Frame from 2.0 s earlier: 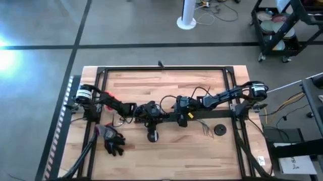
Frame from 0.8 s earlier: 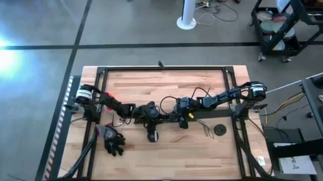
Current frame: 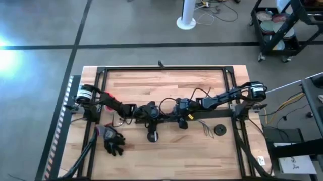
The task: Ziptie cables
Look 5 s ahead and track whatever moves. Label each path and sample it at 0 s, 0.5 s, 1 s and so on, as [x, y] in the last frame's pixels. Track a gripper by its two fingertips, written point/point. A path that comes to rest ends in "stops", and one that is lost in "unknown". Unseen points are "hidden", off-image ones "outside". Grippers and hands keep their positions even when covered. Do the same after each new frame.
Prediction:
black cable duct cover: [200, 115] [200, 115] [199, 116] [197, 115] [195, 114] stops
left gripper: [163, 123]/[163, 115] [163, 122]/[163, 114] [163, 122]/[163, 114] [164, 121]/[164, 113] [165, 121]/[165, 113] [164, 121]/[164, 113] [163, 121]/[163, 112] [158, 120]/[158, 112] [154, 120]/[154, 112] stops
right gripper: [174, 121]/[173, 113] [173, 121]/[172, 113] [171, 120]/[170, 112] [168, 120]/[167, 112] [166, 120]/[165, 112] [167, 120]/[166, 112] [169, 120]/[168, 112] [169, 120]/[168, 112] [169, 120]/[168, 112] [167, 120]/[166, 112] [166, 120]/[166, 112]

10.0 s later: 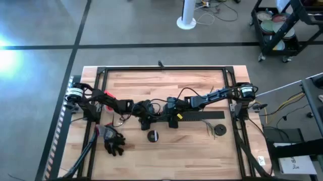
black slotted cable duct base: [172, 117] [172, 117] [172, 116] [173, 115] [174, 115] [177, 115] [179, 114] stops
bundle of thin colored wires: [207, 116] [207, 116] [207, 116] [208, 116] [209, 115] [211, 115] [213, 115] stops
left gripper: [155, 122]/[155, 114] [156, 121]/[156, 113] [157, 120]/[157, 112] [157, 119]/[157, 111] [158, 119]/[158, 111] [161, 119]/[161, 111] [163, 119]/[163, 111] [161, 119]/[161, 111] [158, 120]/[158, 111] [157, 119]/[157, 111] [155, 119]/[155, 111]

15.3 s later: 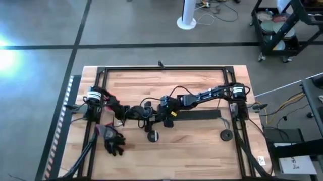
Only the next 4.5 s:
left gripper: [161, 121]/[161, 113] [159, 122]/[159, 112] [157, 122]/[156, 112] [149, 119]/[148, 107] [137, 112]/[136, 101] [127, 105]/[127, 95] [127, 102]/[127, 97] [129, 102]/[128, 99] [131, 103]/[130, 100] [132, 104]/[132, 102]
right gripper: [159, 121]/[158, 113] [160, 117]/[159, 107] [161, 113]/[159, 101] [172, 110]/[170, 100] [188, 108]/[188, 100] [202, 106]/[202, 102] [202, 107]/[202, 105] stops

